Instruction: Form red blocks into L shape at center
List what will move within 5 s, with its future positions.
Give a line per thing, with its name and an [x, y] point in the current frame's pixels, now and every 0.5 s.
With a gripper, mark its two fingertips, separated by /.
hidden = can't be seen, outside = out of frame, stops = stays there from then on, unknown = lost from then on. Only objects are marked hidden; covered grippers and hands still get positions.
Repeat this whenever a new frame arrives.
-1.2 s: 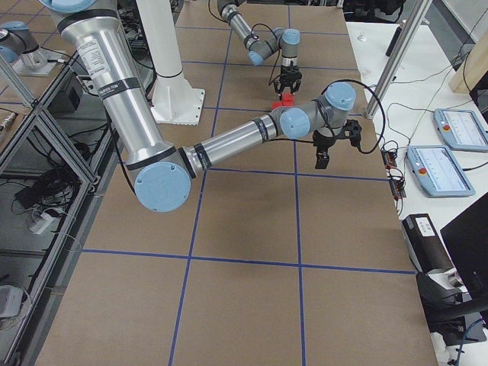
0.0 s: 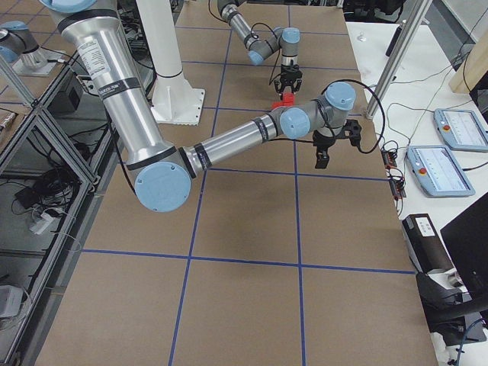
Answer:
robot's left gripper: [291, 99]/[281, 100] [292, 101]/[280, 102] [292, 101]/[279, 102] [298, 95]/[283, 97] [314, 72]/[297, 78] [321, 35]/[308, 46] [308, 25]/[299, 33] [301, 7]/[297, 13] outside/[289, 2] outside outside
robot's right gripper: [316, 146]/[318, 167] [316, 146]/[318, 167] [316, 146]/[318, 167] [316, 145]/[318, 166] [317, 145]/[319, 165] [319, 145]/[321, 166] [320, 148]/[322, 170] [315, 163]/[316, 186] [297, 196]/[300, 221] [292, 211]/[293, 237] [292, 215]/[292, 241]

